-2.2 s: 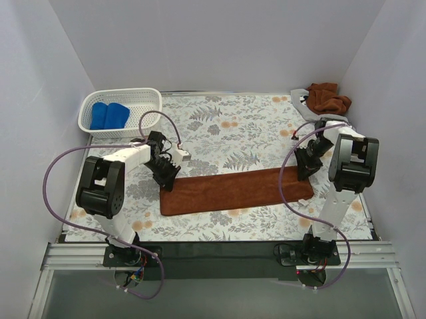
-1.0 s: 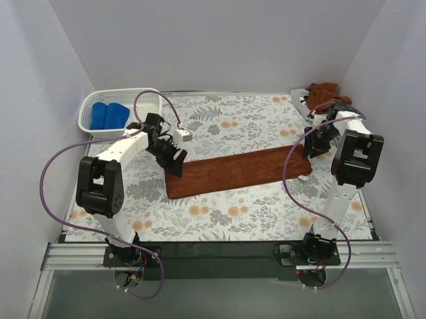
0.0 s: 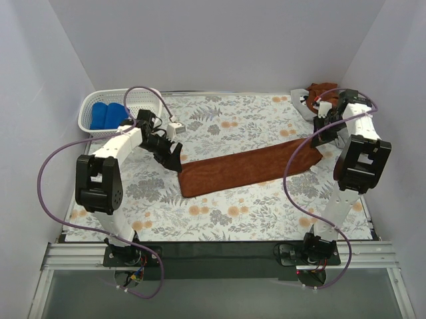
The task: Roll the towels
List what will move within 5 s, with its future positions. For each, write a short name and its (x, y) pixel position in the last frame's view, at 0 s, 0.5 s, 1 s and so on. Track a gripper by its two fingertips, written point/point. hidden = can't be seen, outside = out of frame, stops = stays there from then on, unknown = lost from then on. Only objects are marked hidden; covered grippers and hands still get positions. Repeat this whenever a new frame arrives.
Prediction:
long folded brown towel: (250, 167) (238, 171) (233, 172) stops
robot's right gripper: (311, 146)/(311, 146) (277, 159)/(278, 159) (255, 164)/(255, 164) (251, 168)/(251, 167) (249, 163)/(250, 163) (244, 167)/(249, 166) (256, 147)/(259, 147) (258, 159)/(263, 159) (245, 149)/(251, 149) (244, 165)/(250, 163) (240, 167)/(246, 163)

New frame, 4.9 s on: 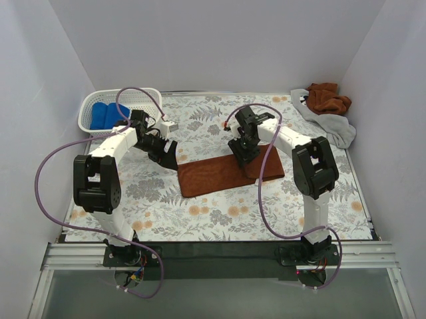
long folded brown towel: (232, 171) (232, 171) (232, 171) (232, 171) (232, 171) (232, 171) (224, 167) (221, 165) (222, 164) (224, 164) (228, 165)
robot's left gripper: (168, 162)/(178, 168) (168, 162)/(177, 168) (168, 162)/(177, 168) (168, 162)/(177, 169) (176, 172)/(182, 176) (188, 184)/(190, 186) (185, 169)/(187, 170) (185, 138)/(190, 143) (185, 148)/(192, 152) (191, 153)/(197, 157) (202, 143)/(205, 146)
robot's right gripper: (240, 167)/(247, 163) (243, 169)/(245, 167) (246, 168)/(246, 167) (246, 171)/(247, 171) (238, 170)/(245, 167) (274, 148)/(281, 147) (271, 163)/(272, 163) (260, 177)/(264, 177) (260, 157)/(265, 156) (255, 184)/(258, 183) (246, 203)/(250, 204)

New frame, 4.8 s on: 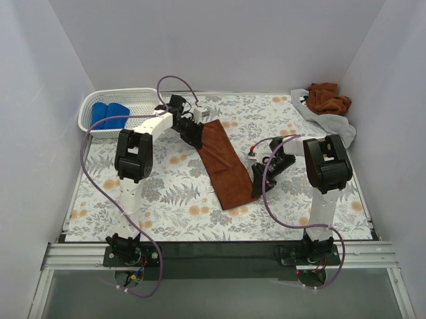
robot's left gripper: (198, 145)/(201, 147) (203, 141)/(207, 146) (227, 144)/(230, 155) (253, 192)/(253, 204) (253, 199)/(253, 202) (237, 216)/(237, 219) (235, 197)/(235, 199) (227, 182)/(227, 184) (223, 175)/(223, 179) (223, 171)/(222, 177) (221, 173)/(219, 187)
robot's right gripper: (251, 197)/(254, 197) (257, 192)/(261, 194) (265, 165)/(267, 166) (252, 183)/(254, 183) (253, 186)/(254, 186) (250, 160)/(255, 159) (251, 160)/(257, 159) (254, 160)/(258, 159) (246, 170)/(248, 170) (237, 178)/(240, 178) (237, 180)/(240, 181)

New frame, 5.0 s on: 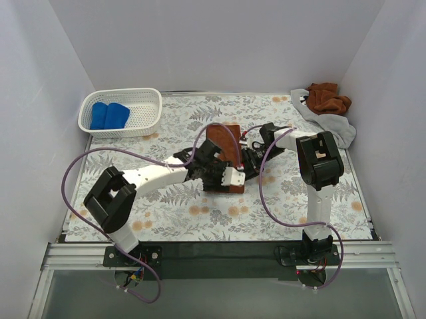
long folded brown towel: (224, 159) (224, 159) (224, 161) (225, 163) (225, 167) (224, 172) (223, 177) (223, 177) (223, 177) (224, 178) (225, 180)
robot's left gripper: (222, 175)/(220, 189) (223, 183)/(222, 188) (225, 190)/(225, 193) (226, 190)/(226, 191) (225, 192)/(226, 193) (219, 196)/(219, 198) (198, 176)/(199, 183) (212, 191)/(211, 207) (218, 196)/(216, 205) (222, 203)/(221, 208) (221, 201)/(221, 204)
robot's right gripper: (237, 180)/(240, 181) (237, 180)/(240, 181) (260, 160)/(267, 157) (246, 183)/(250, 172) (234, 195)/(235, 184) (231, 197)/(231, 195) (232, 205)/(232, 204) (228, 204)/(228, 204) (228, 203)/(228, 203) (240, 173)/(243, 172) (260, 165)/(263, 158)

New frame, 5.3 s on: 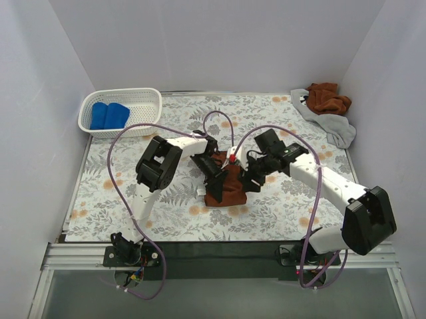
long folded brown towel: (225, 180) (225, 180) (224, 182) (222, 184) (222, 186) (223, 188) (224, 189) stops
robot's left gripper: (221, 201)/(221, 202) (221, 200)/(221, 202) (218, 196)/(219, 199) (185, 156)/(192, 171) (214, 181)/(211, 207) (221, 196)/(217, 209) (220, 205)/(218, 211) (222, 200)/(222, 204) (222, 200)/(222, 201) (221, 199)/(222, 200) (202, 175)/(203, 185)
robot's right gripper: (242, 190)/(244, 178) (231, 201)/(231, 190) (230, 200)/(230, 198) (228, 204)/(228, 203) (227, 206)/(227, 205) (227, 206)/(227, 206) (236, 179)/(237, 177) (259, 168)/(262, 159) (235, 204)/(236, 188) (231, 200)/(231, 198) (232, 205)/(231, 203)

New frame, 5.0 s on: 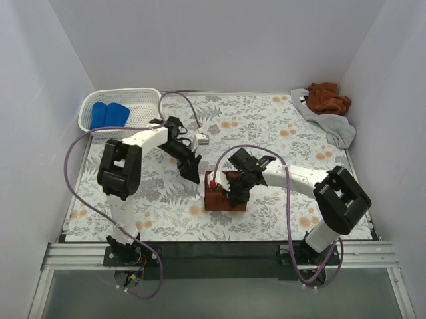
robot's left gripper: (198, 173)/(200, 183) (190, 157)/(195, 183) (215, 187)/(211, 210) (224, 201)/(218, 217) (222, 205)/(220, 211) (221, 204)/(220, 209) (220, 200)/(219, 202) (220, 200)/(220, 201) (220, 199)/(220, 200) (218, 198)/(219, 199) (189, 167)/(192, 174)
robot's right gripper: (232, 205)/(231, 203) (228, 204)/(228, 203) (228, 209)/(228, 209) (228, 210)/(228, 210) (229, 206)/(230, 206) (251, 159)/(254, 152) (260, 173)/(264, 164) (235, 195)/(235, 182) (226, 206)/(225, 191) (225, 198)/(225, 196) (225, 197)/(225, 194)

